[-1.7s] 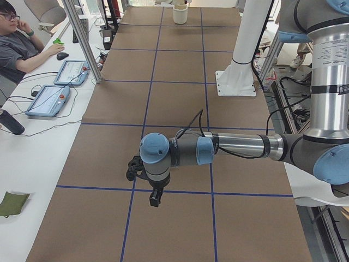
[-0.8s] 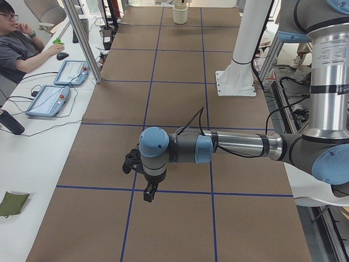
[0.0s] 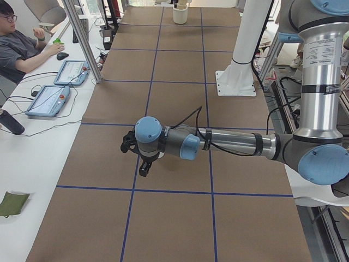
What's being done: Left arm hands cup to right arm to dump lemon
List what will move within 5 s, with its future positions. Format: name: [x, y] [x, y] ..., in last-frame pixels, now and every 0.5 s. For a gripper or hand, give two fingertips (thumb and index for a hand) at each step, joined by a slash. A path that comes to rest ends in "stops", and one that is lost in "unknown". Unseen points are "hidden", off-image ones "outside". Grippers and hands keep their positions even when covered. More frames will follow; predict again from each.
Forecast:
white cup with handle: [157, 149] [157, 149] [157, 149] [158, 149] [156, 142] [147, 124] [139, 105] [135, 83] [140, 68] [144, 62] [148, 57]
hand on the left: [34, 31]/[33, 28] [40, 39]/[42, 41] [46, 48]/[50, 54] [47, 48]/[51, 54] [47, 47]/[51, 53] [46, 46]/[50, 52] [45, 44]/[49, 50] [47, 43]/[51, 48] [51, 45]/[56, 49] [51, 45]/[56, 49] [46, 41]/[49, 42]
hand on the right: [59, 45]/[64, 47] [53, 39]/[58, 41] [47, 34]/[51, 36] [47, 39]/[50, 41] [46, 41]/[49, 44] [45, 39]/[48, 42] [44, 37]/[46, 40] [46, 38]/[49, 42] [53, 46]/[58, 50] [51, 44]/[56, 47] [45, 40]/[49, 42]
robot's left gripper: [147, 172]/[155, 154] [152, 162]/[157, 145] [154, 157]/[156, 142] [157, 156]/[159, 146] [158, 152]/[159, 151] [154, 142]/[154, 141] [143, 113]/[143, 112] [141, 82]/[140, 82] [147, 67]/[146, 67] [150, 60]/[149, 60] [157, 54]/[156, 54]
robot's right gripper: [175, 8]/[172, 5] [172, 15]/[169, 12] [171, 21]/[168, 17] [171, 21]/[168, 18] [171, 21]/[168, 18] [167, 21]/[162, 18] [161, 24]/[155, 21] [156, 32]/[148, 28] [158, 44]/[150, 37] [162, 51]/[155, 43] [166, 54]/[159, 45]

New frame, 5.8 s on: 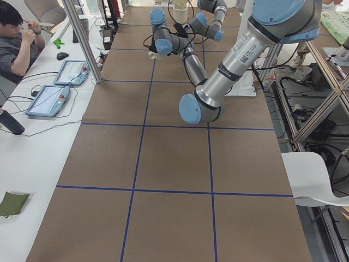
white cup with handle: [157, 54] [159, 52] [161, 50] [162, 49] [162, 50] [159, 47] [155, 43] [151, 39] [150, 29] [155, 21] [162, 13]
hand on the left: [29, 26]/[26, 21] [36, 28]/[33, 24] [43, 31]/[40, 26] [46, 32]/[44, 28] stops
hand on the right: [27, 31]/[31, 30] [25, 34]/[28, 32] [23, 37]/[26, 33] [22, 39]/[25, 35] stops
robot's left gripper: [164, 51]/[164, 51] [167, 50]/[167, 49] [169, 48]/[168, 48] [169, 47]/[169, 47] [172, 47]/[168, 46] [169, 51]/[156, 45] [158, 67]/[147, 58] [157, 96]/[152, 83] [151, 121]/[152, 107] [147, 138]/[151, 125] [144, 141]/[149, 127]
robot's right gripper: [167, 55]/[160, 45] [167, 55]/[160, 45] [166, 55]/[159, 45] [166, 55]/[159, 45] [167, 55]/[160, 46] [166, 55]/[160, 46] [163, 53]/[157, 44] [156, 47]/[150, 40] [154, 36]/[149, 30] [159, 26]/[155, 21] [166, 19]/[162, 14]

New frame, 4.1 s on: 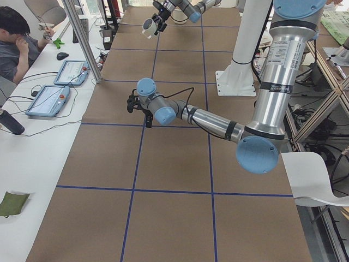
white cup with handle: [149, 27] [156, 20] [163, 12] [169, 7] [174, 4] [179, 2] stops
robot's left gripper: [150, 125]/[152, 111] [146, 139]/[151, 125] stops
robot's right gripper: [155, 35]/[150, 29] [160, 25]/[156, 20] [167, 18]/[163, 14] [170, 11]/[167, 9] [175, 6]/[173, 7] [182, 2]/[181, 5] outside/[182, 3] outside/[183, 2] outside outside outside

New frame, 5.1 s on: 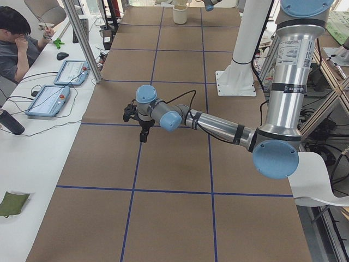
white cup with handle: [178, 1] hidden hidden hidden hidden [165, 1] [162, 4] [156, 15] [150, 27] [144, 38] [146, 45]
hand on the left: [47, 33]/[44, 28] [43, 30]/[40, 26] [38, 28]/[37, 24] [34, 26]/[33, 21] [28, 25]/[26, 21] [22, 24]/[20, 20] [21, 25]/[20, 21] [33, 32]/[34, 29] [44, 38]/[49, 36] [55, 45]/[64, 43] [54, 44]/[61, 42]
hand on the right: [17, 40]/[20, 36] [24, 42]/[27, 40] [31, 44]/[35, 44] [38, 46]/[42, 48] [40, 47]/[44, 50] [41, 48]/[45, 51] stops
robot's left gripper: [145, 141]/[149, 127] [145, 141]/[150, 127] [145, 142]/[150, 128] [145, 143]/[150, 129] [145, 143]/[150, 129] [145, 143]/[150, 129] [146, 142]/[150, 128] [145, 128]/[148, 113] [150, 100]/[150, 87] [151, 84]/[149, 71] [149, 70]/[143, 59]
robot's right gripper: outside outside outside outside outside outside/[169, 3] [163, 6]/[161, 7] [152, 16]/[149, 14] [146, 33]/[142, 29] [148, 47]/[143, 42] [150, 55]/[145, 48]

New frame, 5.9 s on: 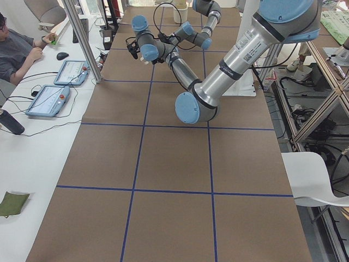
white cup with handle: [149, 56] [149, 57] [150, 57] [150, 57] [151, 57] [151, 57] [151, 57] [151, 57] [150, 58] [149, 60] [150, 68]
hand on the right: [39, 49]/[43, 52] [41, 45]/[46, 47] [43, 40]/[49, 43] [46, 36]/[52, 39] stops
robot's left gripper: [154, 64]/[147, 53] [155, 63]/[149, 54] [155, 62]/[151, 56] [155, 61]/[152, 56] [155, 60]/[154, 58] [155, 60]/[155, 59] [155, 60]/[155, 60] [155, 60]/[155, 60] [155, 60]/[155, 60] [154, 62]/[153, 61] [152, 69]/[152, 68]
robot's right gripper: [153, 63]/[148, 54] [154, 63]/[149, 54] [154, 64]/[150, 55] [155, 64]/[150, 55] [155, 64]/[150, 55] [155, 64]/[150, 55] [156, 64]/[150, 54] [157, 63]/[151, 53] [163, 60]/[156, 50] [167, 52]/[160, 43] [162, 47]/[156, 41]

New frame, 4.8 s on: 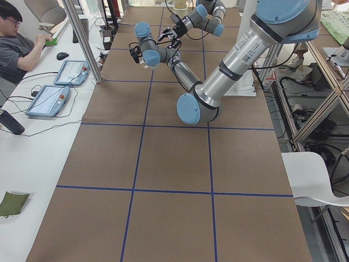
white cup with handle: [149, 62] [150, 75] [152, 89] [155, 112] [158, 129] [159, 137] [160, 141] [160, 141] hidden hidden hidden
robot's left gripper: [153, 65]/[152, 65] [151, 73]/[151, 73] [152, 90]/[152, 90] [155, 114]/[155, 114] [156, 135]/[156, 135] [156, 143]/[157, 142] [152, 148]/[156, 135] [144, 165]/[152, 150] [147, 190]/[155, 172] [156, 200]/[162, 180] [154, 191]/[161, 172]
robot's right gripper: [165, 49]/[158, 41] [160, 46]/[154, 40] [158, 40]/[154, 34] [158, 29]/[155, 23] [156, 16]/[153, 11] [158, 9]/[156, 3] [163, 7]/[162, 2] [169, 7]/[168, 3] stops

